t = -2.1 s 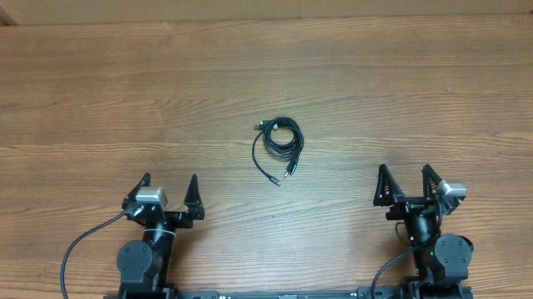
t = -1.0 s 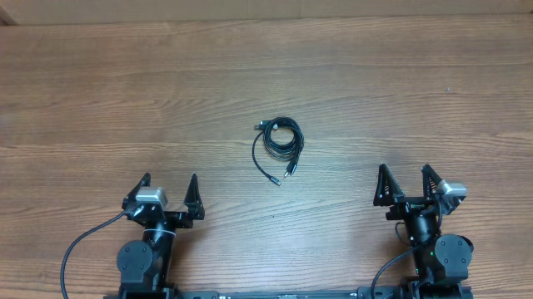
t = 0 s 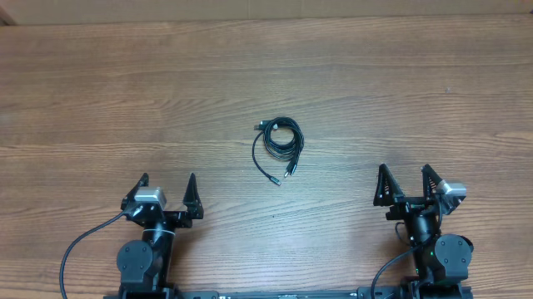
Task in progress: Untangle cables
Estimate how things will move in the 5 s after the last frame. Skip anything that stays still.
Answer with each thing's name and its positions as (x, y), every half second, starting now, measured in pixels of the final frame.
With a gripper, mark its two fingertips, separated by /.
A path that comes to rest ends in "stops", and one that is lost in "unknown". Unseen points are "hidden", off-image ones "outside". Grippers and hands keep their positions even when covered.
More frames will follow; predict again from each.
robot's left gripper: (149, 176)/(192, 175) (147, 174)/(190, 174) (143, 181)/(187, 178) (137, 177)/(182, 172) (152, 160)/(195, 157) (211, 153)/(249, 165) (225, 141)/(261, 158) (232, 123)/(268, 140) (238, 110)/(274, 126) (247, 107)/(276, 119) (253, 120)/(274, 128)

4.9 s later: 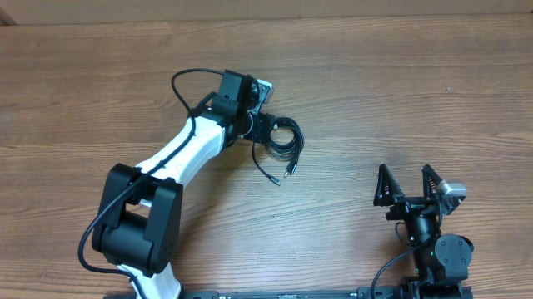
tangled black cable bundle: (281, 144) (281, 144) (281, 144) (281, 144) (281, 144) (280, 145) (290, 153) (299, 161) (311, 160) (322, 155) (327, 156)
robot's left gripper: (252, 119)/(272, 127) (257, 130)/(279, 139) (260, 131)/(272, 137) (259, 131)/(273, 137) (257, 131)/(271, 136) (262, 136)/(267, 138) (263, 136)/(264, 136) (285, 148)/(285, 148) (305, 150)/(305, 150) (318, 143)/(318, 143) (325, 140)/(325, 140)
robot's right gripper: (385, 166)/(424, 166) (385, 166)/(424, 166) (385, 166)/(424, 166) (385, 165)/(423, 167) (384, 165)/(418, 168) (379, 167)/(412, 170) (371, 177)/(405, 182) (370, 167)/(409, 175) (339, 148)/(365, 146) (345, 157)/(357, 157) (349, 162)/(351, 162)

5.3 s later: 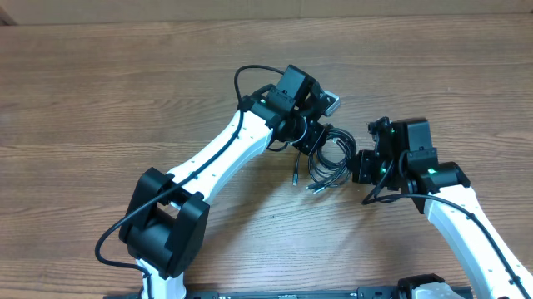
tangled black cable bundle: (330, 157) (324, 158) (322, 155) (325, 145) (318, 151) (310, 148) (305, 143) (313, 144) (321, 146) stops
robot's left gripper: (322, 142)/(322, 142) (311, 141)/(311, 141) (311, 138)/(311, 138) (313, 129)/(313, 130) (305, 134)/(305, 134) (306, 135)/(306, 135) (294, 127)/(294, 127) (298, 122)/(298, 122) (308, 123)/(308, 123) stops
robot's right gripper: (352, 166)/(352, 166) (385, 187)/(394, 192) (347, 154)/(362, 157) (348, 151)/(367, 153) (342, 154)/(360, 152) (344, 162)/(344, 162) (365, 167)/(392, 173) (326, 154)/(347, 157) (330, 151)/(337, 152) (330, 150)/(342, 151) (332, 145)/(339, 145)

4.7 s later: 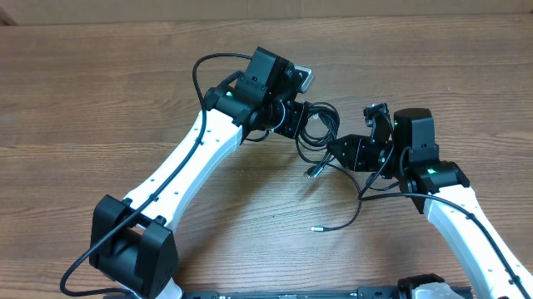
tangled black cable bundle: (321, 145) (321, 145) (321, 146) (320, 153) (320, 160) (319, 165) (315, 164) (311, 164) (308, 164) (303, 165) (302, 166)
robot's left gripper: (305, 122)/(305, 122) (305, 122)/(305, 122) (306, 122)/(306, 122) (305, 121)/(305, 121) (307, 132)/(307, 132) (309, 136)/(311, 137) (281, 129)/(291, 135) (282, 130)/(292, 136) (287, 132)/(296, 137) (289, 133)/(298, 138) (292, 134)/(300, 140)
robot's right gripper: (331, 145)/(340, 146) (334, 149)/(339, 149) (344, 155)/(344, 155) (364, 164)/(382, 172) (329, 143)/(344, 143) (334, 146)/(334, 146) (333, 146)/(333, 146) (327, 146)/(327, 146) (325, 147)/(325, 147) (319, 149)/(319, 149) (319, 149)/(319, 149)

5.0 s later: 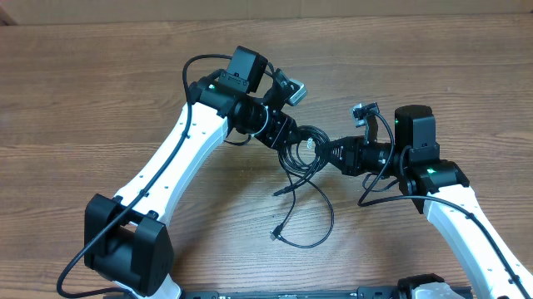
tangled black cable bundle: (302, 166) (303, 164) (301, 162) (301, 162) (295, 157) (295, 155) (299, 156) stops
robot's left gripper: (292, 134)/(300, 140) (293, 136)/(302, 142) (296, 140)/(297, 140) (293, 140)/(293, 140) (287, 136)/(287, 136) (283, 132)/(283, 132) (292, 135)/(292, 135) (295, 135)/(295, 135) (293, 133)/(294, 133) (289, 133)/(289, 134) (293, 136)/(293, 136)
robot's right gripper: (319, 149)/(319, 149) (319, 146)/(319, 146) (316, 144)/(316, 144) (321, 155)/(326, 156) (335, 160)/(342, 161) (321, 153)/(326, 152) (324, 151)/(327, 151) (325, 151)/(325, 151) (347, 176)/(349, 176) (327, 161)/(342, 162) (317, 147)/(331, 145)

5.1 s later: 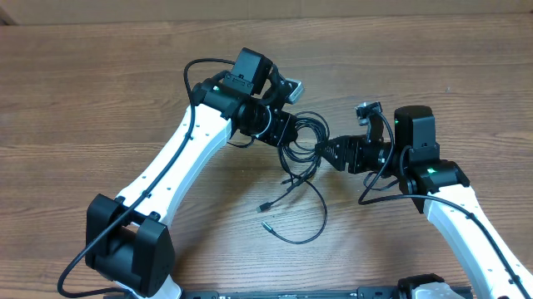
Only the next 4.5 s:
tangled black cable bundle: (302, 157) (310, 159) (318, 161) (325, 137) (347, 83) (351, 151) (331, 137) (318, 131) (316, 133) (316, 138)
robot's left gripper: (295, 137)/(295, 137) (302, 139)/(302, 139) (292, 137)/(299, 140) (286, 139)/(294, 142) (279, 140)/(289, 144) (284, 139)/(293, 143) (298, 135)/(312, 142) (300, 135)/(305, 137) (289, 133)/(296, 136) (287, 130)/(287, 130)
robot's right gripper: (319, 147)/(334, 145) (323, 145)/(324, 145) (343, 160)/(343, 160) (343, 121)/(343, 121) (368, 98)/(368, 98) (375, 154)/(375, 154) (346, 135)/(346, 135) (331, 130)/(331, 130) (333, 135)/(333, 135) (334, 139)/(334, 139)

